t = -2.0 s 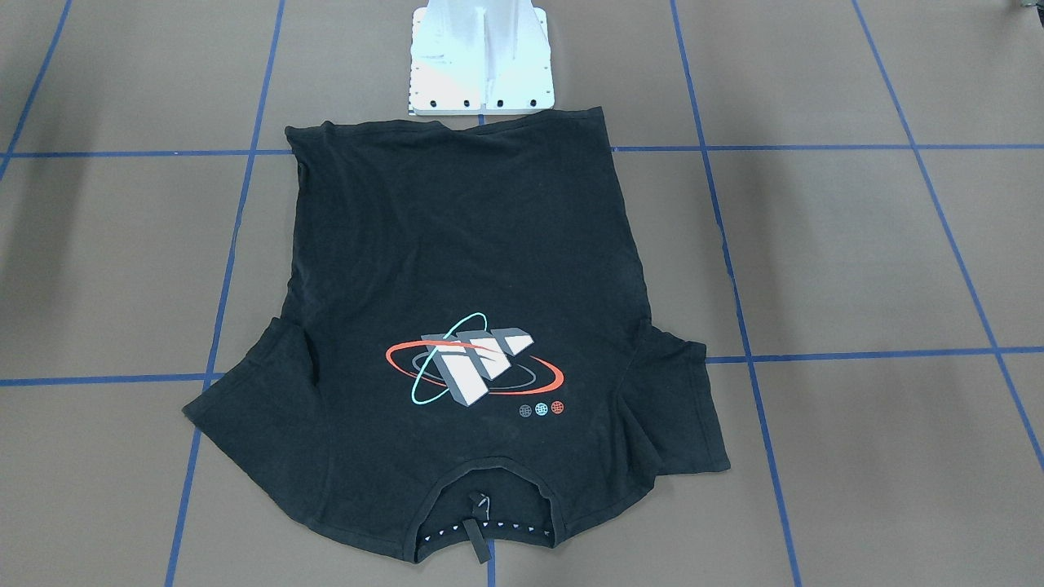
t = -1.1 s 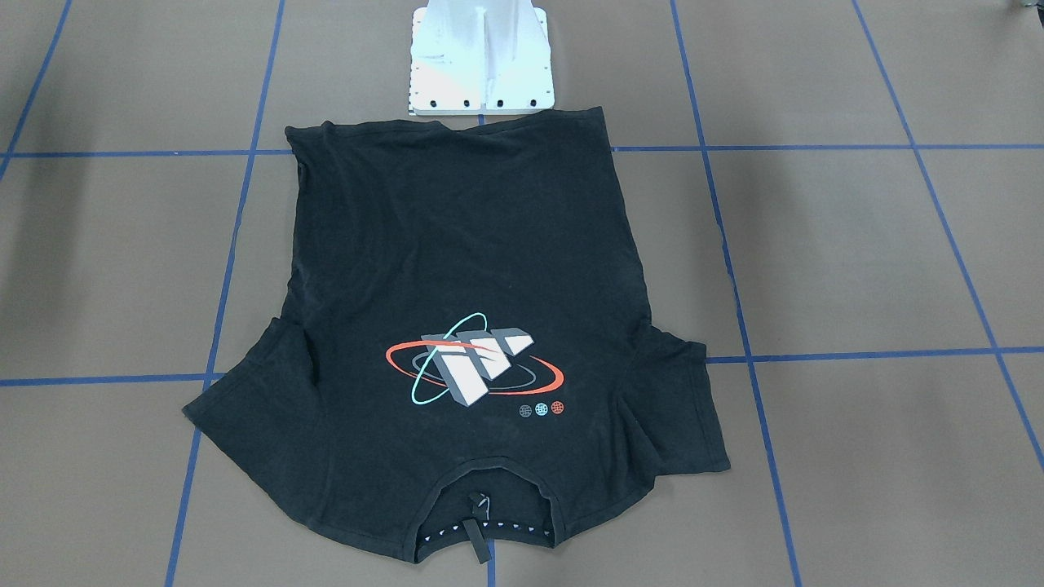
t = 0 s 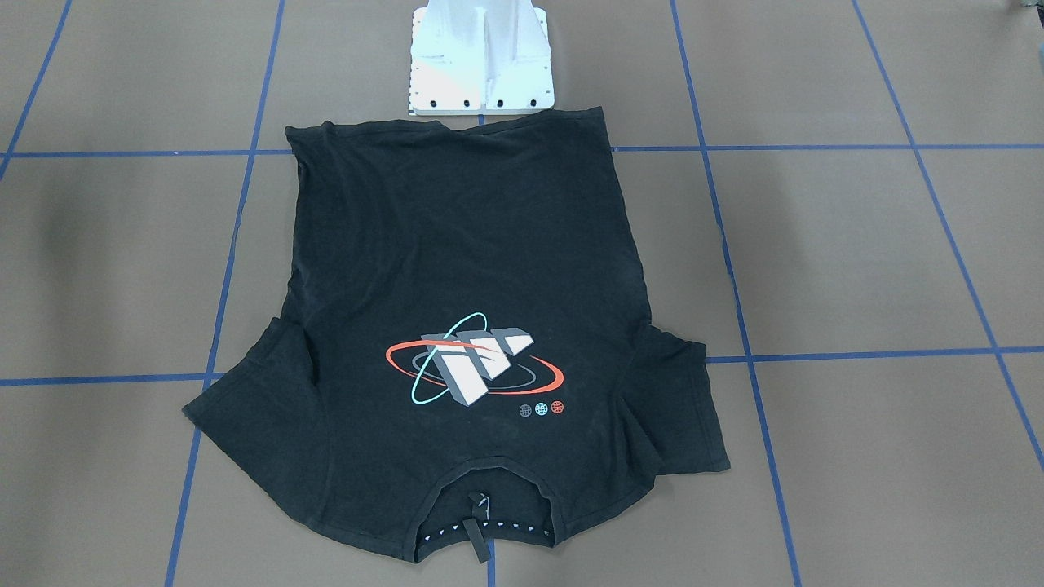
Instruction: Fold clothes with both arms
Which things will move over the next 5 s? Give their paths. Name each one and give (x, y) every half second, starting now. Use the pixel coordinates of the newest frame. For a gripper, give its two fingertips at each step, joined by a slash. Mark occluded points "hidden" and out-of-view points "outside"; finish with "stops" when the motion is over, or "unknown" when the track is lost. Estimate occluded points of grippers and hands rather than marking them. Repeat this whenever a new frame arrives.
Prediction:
robot's left gripper: outside/(1029, 280) (1036, 317)/(965, 298) (1009, 321)/(941, 302) stops
robot's right gripper: outside (52, 341)/outside (156, 378)/(94, 404) (199, 391)/(143, 413) (216, 395)/(171, 412) (217, 398)/(180, 412) (215, 399)/(181, 412) (211, 402)/(186, 411) (204, 405)/(196, 408) (208, 407)/(207, 407) (241, 407)/(240, 407)

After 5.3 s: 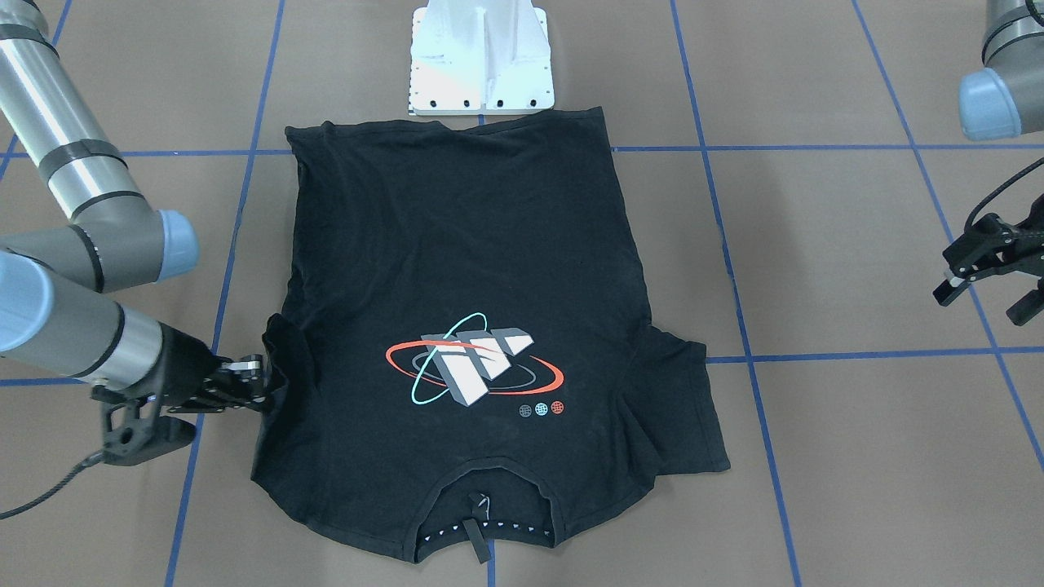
robot's left gripper: (1007, 320)/(939, 302) (1008, 319)/(940, 301) (1009, 320)/(941, 303) (1006, 327)/(939, 310) (970, 390)/(904, 374) (837, 434)/(777, 422) (772, 461)/(718, 454) (749, 469)/(701, 463) (747, 470)/(703, 466) (740, 471)/(705, 468) (732, 469)/(702, 466)
robot's right gripper: (297, 400)/(296, 401) (387, 394)/(386, 394) (393, 399)/(391, 399) (431, 395)/(388, 405) (444, 390)/(378, 404) (443, 383)/(375, 398) (430, 386)/(362, 401) (418, 392)/(350, 407) stops

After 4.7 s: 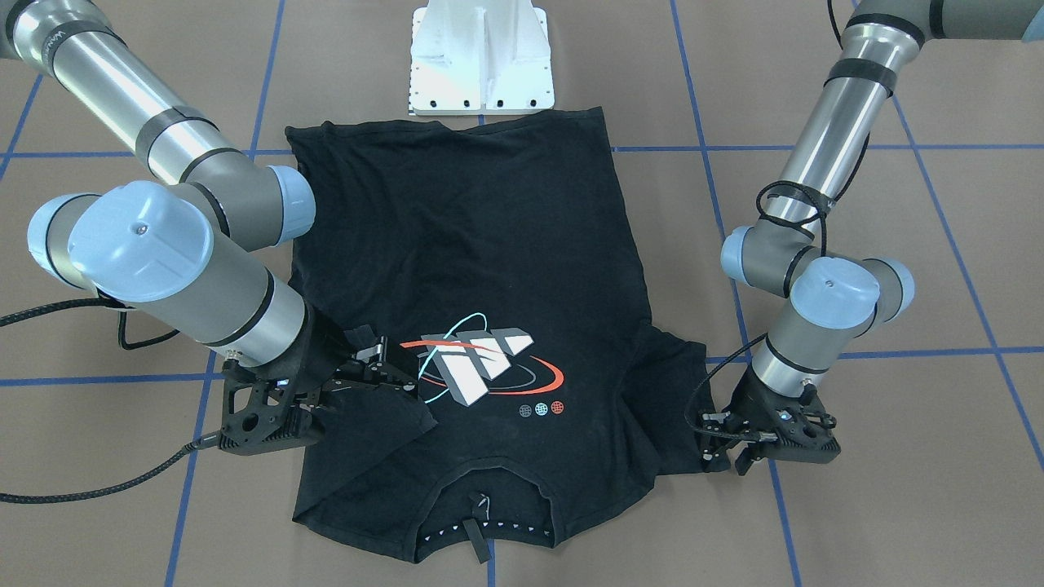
black printed T-shirt: (488, 331) (488, 331) (487, 331) (487, 331) (482, 330) (470, 328) stops
robot's left gripper: (736, 470)/(703, 467) (730, 468)/(701, 466) (723, 468)/(703, 466) (712, 468)/(711, 467) (697, 465)/(696, 465) (648, 427)/(647, 427) (545, 385)/(544, 385) (552, 418)/(551, 418) (549, 423)/(548, 423) (533, 417)/(532, 417) (555, 413)/(505, 415)
robot's right gripper: (414, 395)/(346, 408) (413, 395)/(345, 408) (413, 394)/(345, 407) (412, 394)/(344, 408) (407, 395)/(340, 408) (401, 396)/(335, 408) (390, 399)/(324, 411) (390, 399)/(324, 410) (388, 401)/(321, 412) stops

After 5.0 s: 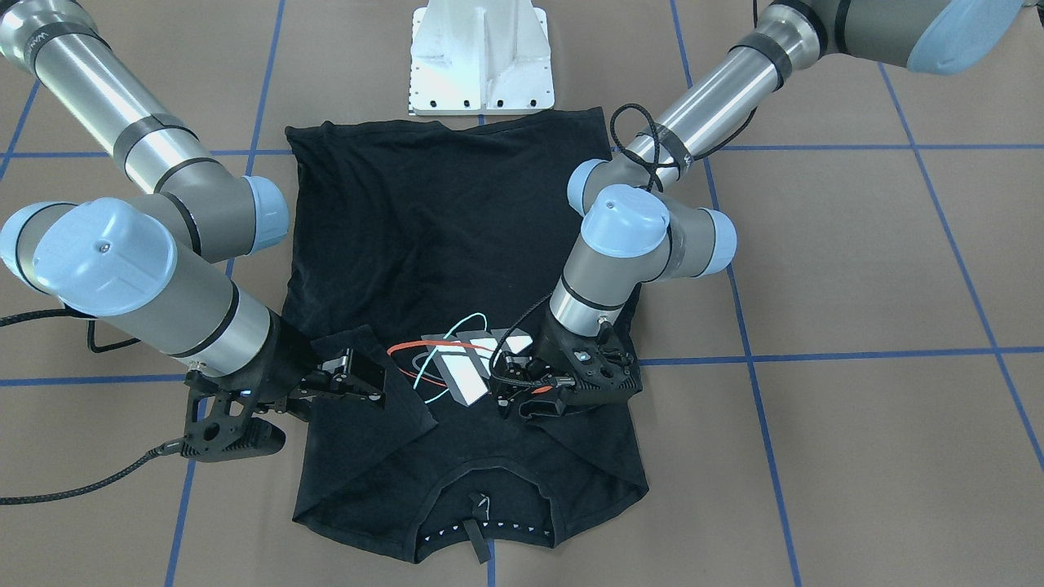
robot's left gripper: (557, 413)/(505, 416) (608, 443)/(546, 445) (673, 433)/(613, 433) (681, 405)/(624, 403) (647, 387)/(599, 384) (627, 387)/(610, 386) (610, 365)/(608, 364) (585, 344)/(584, 344) (563, 323)/(560, 322) (581, 306)/(536, 294) (602, 259)/(548, 242)
robot's right gripper: (381, 404)/(315, 414) (384, 403)/(318, 413) (389, 400)/(323, 411) (388, 400)/(322, 411) (387, 400)/(322, 411) (386, 401)/(320, 412) (381, 402)/(315, 413) (371, 403)/(307, 414) (368, 402)/(304, 413) (366, 403)/(301, 414) (357, 388)/(294, 399)

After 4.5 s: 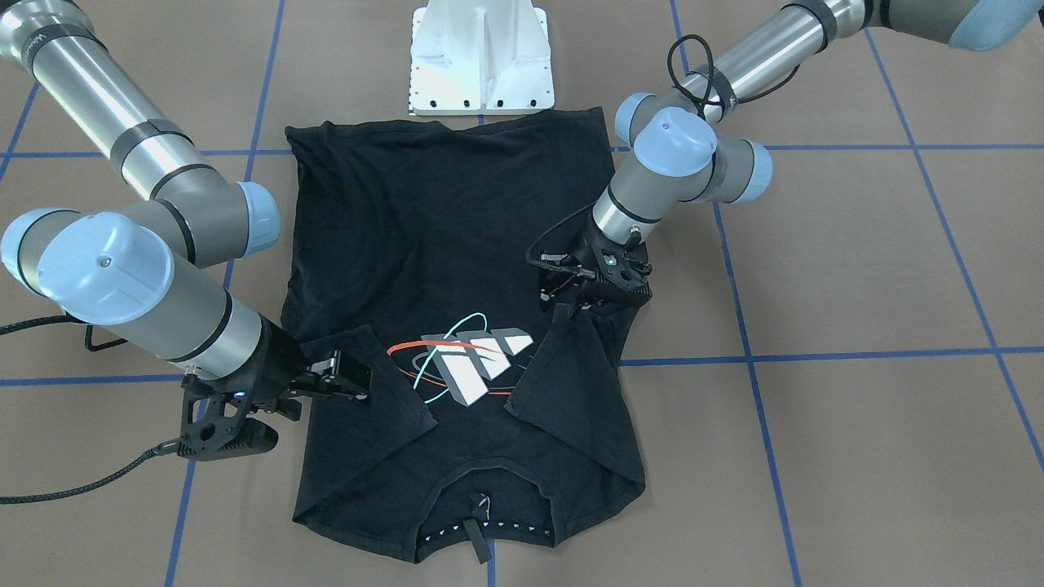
robot's left gripper: (578, 308)/(537, 297) (600, 264)/(547, 248) (637, 208)/(583, 194) (671, 185)/(627, 167) (653, 157)/(615, 144) (625, 120)/(588, 113) (616, 114)/(580, 109) (604, 112)/(573, 109) (595, 114)/(570, 112) (589, 113)/(574, 111) (584, 110)/(582, 110)
robot's right gripper: (366, 403)/(302, 414) (359, 391)/(296, 402) (314, 334)/(257, 345) (275, 272)/(224, 282) (276, 213)/(228, 223) (285, 191)/(238, 202) (287, 188)/(240, 200) stops

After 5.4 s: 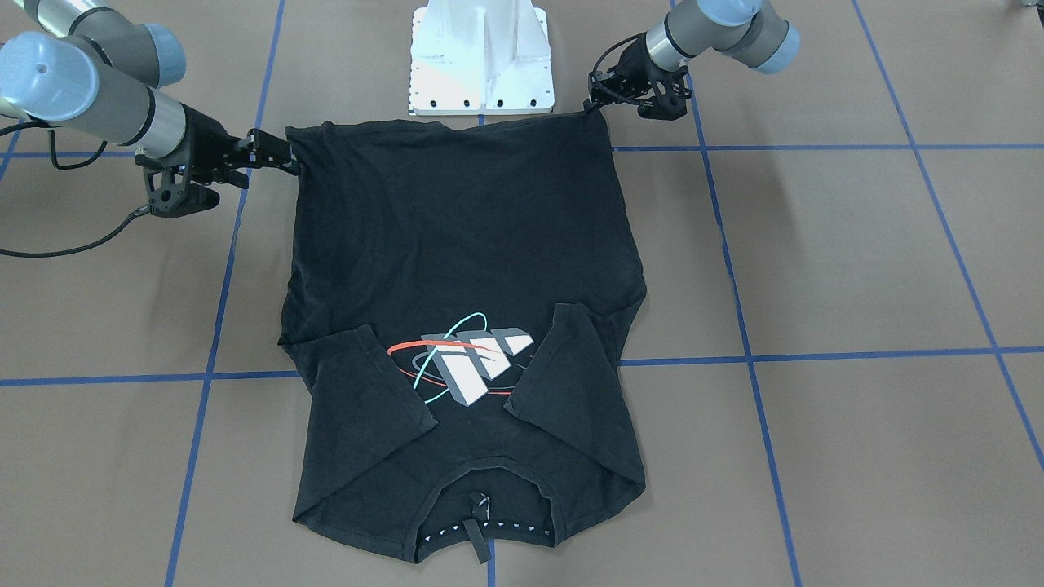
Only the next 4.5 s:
robot's left gripper: (585, 110)/(584, 110) (584, 108)/(583, 107) (580, 101)/(578, 101) (574, 93)/(572, 93) stops
robot's right gripper: (299, 168)/(253, 182) (333, 151)/(287, 162) (333, 137)/(287, 148) (327, 134)/(281, 144) (326, 128)/(280, 137) (322, 130)/(278, 138) (315, 134)/(286, 139) (311, 135)/(284, 139) (307, 133)/(293, 136) (299, 137)/(298, 137)

